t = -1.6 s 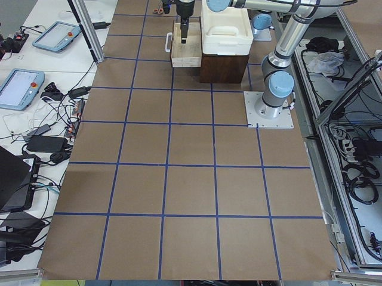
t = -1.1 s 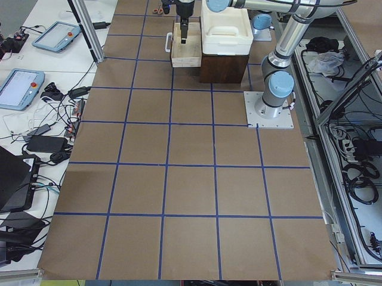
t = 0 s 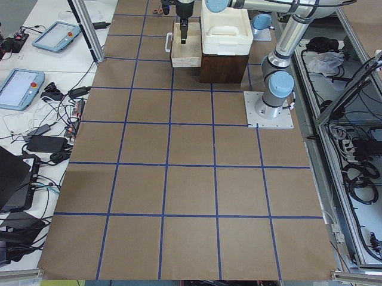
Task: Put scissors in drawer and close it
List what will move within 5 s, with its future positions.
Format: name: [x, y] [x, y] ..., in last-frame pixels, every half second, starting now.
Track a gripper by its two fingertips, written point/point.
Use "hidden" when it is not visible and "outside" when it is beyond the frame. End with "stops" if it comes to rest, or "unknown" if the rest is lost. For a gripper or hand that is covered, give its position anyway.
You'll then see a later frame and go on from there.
robot's right gripper: outside outside outside outside outside outside outside outside [167, 2]/[156, 1] [166, 5]/[155, 4] [165, 6]/[155, 6]

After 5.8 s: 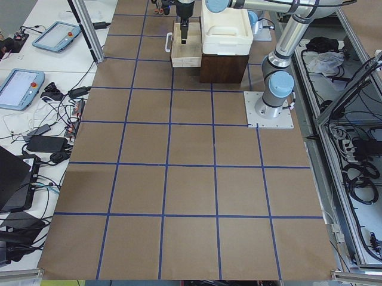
orange-handled scissors: [159, 9] hidden hidden [159, 1] [163, 9] [170, 21] [176, 33] [180, 37] [184, 40] [187, 43] [187, 46]
robot's right gripper: [162, 8]/[158, 8] [160, 3]/[156, 3] outside outside [172, 9]/[167, 8] [178, 23]/[173, 23] [183, 32]/[178, 32] [186, 34]/[181, 35] [189, 37]/[184, 38] stops

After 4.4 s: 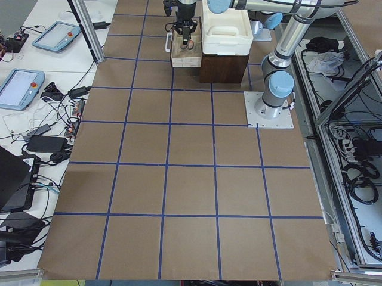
robot's left gripper: [185, 45]/[185, 33] [185, 45]/[185, 33] [185, 45]/[185, 33] [182, 45]/[182, 33] [175, 42]/[175, 29] [163, 38]/[166, 26] [156, 42]/[159, 30] [151, 51]/[154, 40] [154, 58]/[157, 47] [158, 59]/[161, 48] [163, 58]/[166, 47]
robot's right gripper: [190, 39]/[186, 39] [191, 39]/[186, 40] [189, 34]/[175, 34] [172, 23]/[160, 15] [169, 7]/outside outside outside outside outside stops

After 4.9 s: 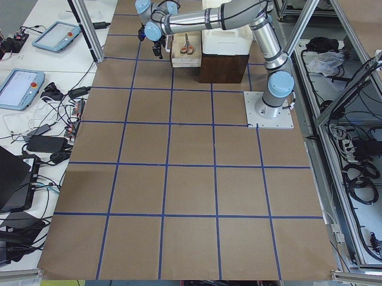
orange-handled scissors: [187, 46] [192, 46] [196, 46] [201, 46] hidden hidden hidden hidden hidden hidden hidden
wooden drawer with white handle: [186, 45] [191, 45] [196, 45] [201, 45] [205, 45] [208, 45] [211, 45] stops
robot's left gripper: [162, 58]/[166, 48] [167, 58]/[170, 47] [171, 58]/[174, 47] [176, 58]/[179, 48] [179, 59]/[182, 48] [183, 59]/[186, 48] [186, 59]/[189, 48] [188, 60]/[191, 49] [191, 60]/[194, 49] [191, 59]/[194, 49] [182, 56]/[185, 45]

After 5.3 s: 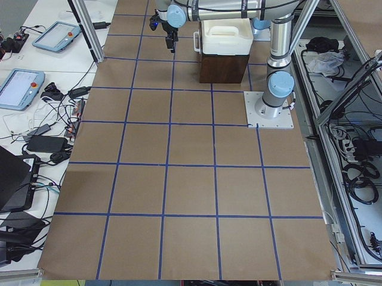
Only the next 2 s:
robot's left gripper: [174, 53]/[177, 42] [172, 44]/[174, 33] [176, 37]/[179, 27] [179, 38]/[180, 26] [179, 38]/[180, 26]

